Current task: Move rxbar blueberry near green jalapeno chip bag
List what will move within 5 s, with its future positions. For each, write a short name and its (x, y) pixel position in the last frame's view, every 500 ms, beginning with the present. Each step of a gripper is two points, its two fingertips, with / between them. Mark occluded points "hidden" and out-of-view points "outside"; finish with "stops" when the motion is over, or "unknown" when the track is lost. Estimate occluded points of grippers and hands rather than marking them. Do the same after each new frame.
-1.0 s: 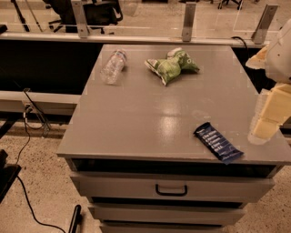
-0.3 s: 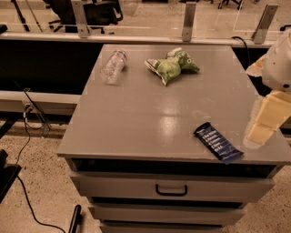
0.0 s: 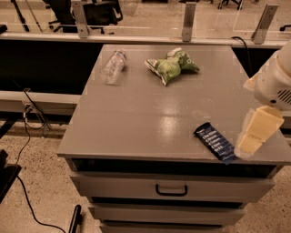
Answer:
blue rxbar blueberry bar: (218, 143) (218, 143) (216, 142) (212, 141) (208, 140) (209, 129) (210, 119) (207, 106) (199, 88) (192, 82) (188, 81)
robot gripper with yellow fingers: (242, 156)/(244, 86) (230, 167)/(236, 103) (223, 165)/(229, 115) (219, 158)/(222, 124) (216, 151)/(216, 134) (216, 140)/(216, 124) (216, 130)/(217, 114) (213, 117)/(214, 102) (204, 98)/(206, 85) (194, 90)/(197, 79) (189, 89)/(193, 78)

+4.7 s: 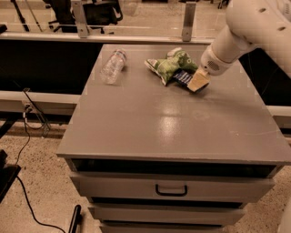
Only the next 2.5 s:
robot gripper with yellow fingers: (191, 89)/(195, 78) (189, 89)/(193, 77) (187, 93)/(196, 70) (191, 98)/(205, 63) (207, 102)/(219, 66) (219, 105)/(228, 70)

